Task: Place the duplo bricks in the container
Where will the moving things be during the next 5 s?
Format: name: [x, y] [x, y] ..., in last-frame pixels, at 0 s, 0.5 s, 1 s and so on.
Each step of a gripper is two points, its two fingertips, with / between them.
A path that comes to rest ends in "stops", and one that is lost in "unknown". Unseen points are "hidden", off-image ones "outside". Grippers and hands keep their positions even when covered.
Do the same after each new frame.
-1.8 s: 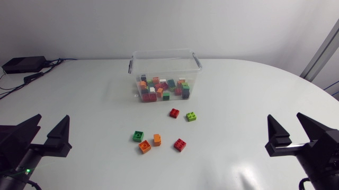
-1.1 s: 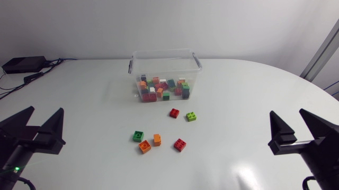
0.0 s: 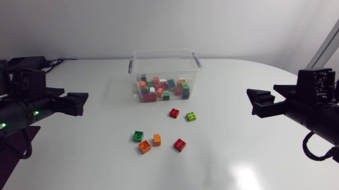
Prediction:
dark green duplo brick: [138, 136] [138, 136] [138, 136] [138, 137] [138, 138] [135, 136] [132, 122] [133, 89] [143, 64] [149, 78] [151, 87]
red duplo brick: [180, 145] [180, 145] [180, 145] [180, 145] [180, 145] hidden hidden hidden [182, 116] [184, 97] [181, 82]
robot's left gripper: [67, 93]/[91, 98] [101, 112]/[116, 123] [120, 123]/[124, 143] [135, 128]/[132, 147] [140, 132]/[137, 145] [138, 139]/[135, 147] [130, 122]/[128, 130] [133, 89]/[133, 97] [142, 60]/[145, 66] [144, 56]/[149, 61] [137, 48]/[150, 58]
robot's right gripper: [243, 95]/[271, 91] [222, 113]/[246, 106] [210, 134]/[227, 119] [199, 144]/[212, 126] [191, 153]/[202, 135] [181, 157]/[192, 140] [178, 154]/[189, 139] [179, 149]/[184, 142] [181, 130]/[186, 125] [182, 103]/[187, 98] [183, 72]/[190, 67]

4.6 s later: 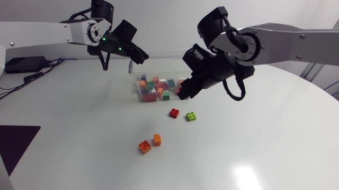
dark green duplo brick: [150, 85] [151, 88] [152, 90] stops
red duplo brick: [184, 90] [180, 80] [176, 70] [172, 60] [168, 72] [165, 84] stops
orange duplo brick: [145, 147] [145, 147] [145, 147] [145, 147] [145, 147] [145, 148] hidden [142, 147] [137, 118] [133, 86] [135, 57]
lime green duplo brick: [191, 116] [191, 116] [191, 116] [191, 116] [191, 116] [191, 116] [191, 116] [191, 116] [191, 116] [191, 116] [196, 109]
robot's left gripper: [142, 53]/[149, 59] [134, 46]/[147, 57] [124, 68]/[136, 86] [121, 108]/[129, 130] [130, 124]/[137, 147] [136, 132]/[145, 151] [139, 142]/[147, 157] [140, 149]/[143, 155] [134, 126]/[139, 132] [128, 89]/[133, 95] [129, 58]/[136, 63]
robot's right gripper: [182, 96]/[188, 91] [181, 62]/[188, 58] [173, 51]/[180, 48] [165, 53]/[176, 47] [172, 55]/[189, 47] [185, 79]/[203, 70] [191, 98]/[209, 88] [187, 115]/[203, 106] [185, 117]/[200, 110] [186, 121]/[197, 116] [191, 118]/[197, 115]

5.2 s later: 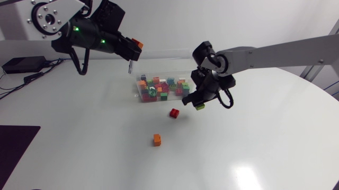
dark green duplo brick: [153, 92] [153, 92] [150, 93] [145, 93] stops
orange duplo brick: [137, 44] [149, 36] [151, 72] [152, 83] stops
lime green duplo brick: [199, 105] [207, 87] [207, 58] [197, 33] [179, 43] [171, 89] stops
light orange duplo brick: [157, 140] [157, 140] [157, 140] [157, 140] [157, 140] [157, 140] [157, 140] [157, 140] [156, 141] [155, 142] [151, 126]
robot's left gripper: [135, 50]/[141, 54] [147, 41]/[153, 44] [141, 49]/[156, 58] [138, 64]/[151, 82] [133, 104]/[141, 126] [140, 117]/[146, 141] [148, 130]/[149, 153] [153, 133]/[154, 154] [158, 138]/[159, 149] [155, 142]/[155, 149] [152, 126]/[152, 134]
robot's right gripper: [194, 109]/[201, 106] [200, 90]/[207, 87] [200, 56]/[209, 53] [186, 31]/[195, 29] [171, 34]/[179, 32] [166, 42]/[176, 38] [173, 44]/[192, 36] [187, 74]/[206, 64] [190, 100]/[206, 89] [183, 118]/[196, 106] [174, 121]/[184, 109]

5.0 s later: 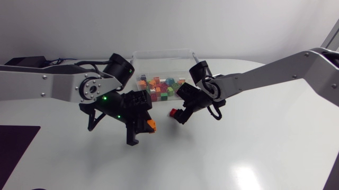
light orange duplo brick: [151, 126] [147, 93] [148, 63] [153, 51] hidden hidden [168, 85] [168, 85] [168, 89] stops
red duplo brick: [174, 113] [174, 113] [177, 110] [185, 93] [190, 73] [185, 55] [180, 42] [169, 51] [168, 94] stops
robot's left gripper: [152, 126]/[152, 134] [148, 94]/[150, 102] [148, 61]/[152, 67] [152, 50]/[156, 55] [143, 49]/[154, 57] [129, 33]/[146, 45] [112, 37]/[132, 49] [97, 42]/[119, 56] [66, 40]/[94, 56] [44, 51]/[77, 65] [34, 63]/[69, 77]
robot's right gripper: [174, 121]/[184, 109] [171, 120]/[178, 111] [176, 118]/[179, 113] [184, 101]/[188, 96] [189, 77]/[194, 71] [187, 47]/[193, 43] [177, 48]/[183, 44] [163, 59]/[172, 53] [172, 48]/[190, 36] [215, 44]/[239, 31] [250, 52]/[282, 40]

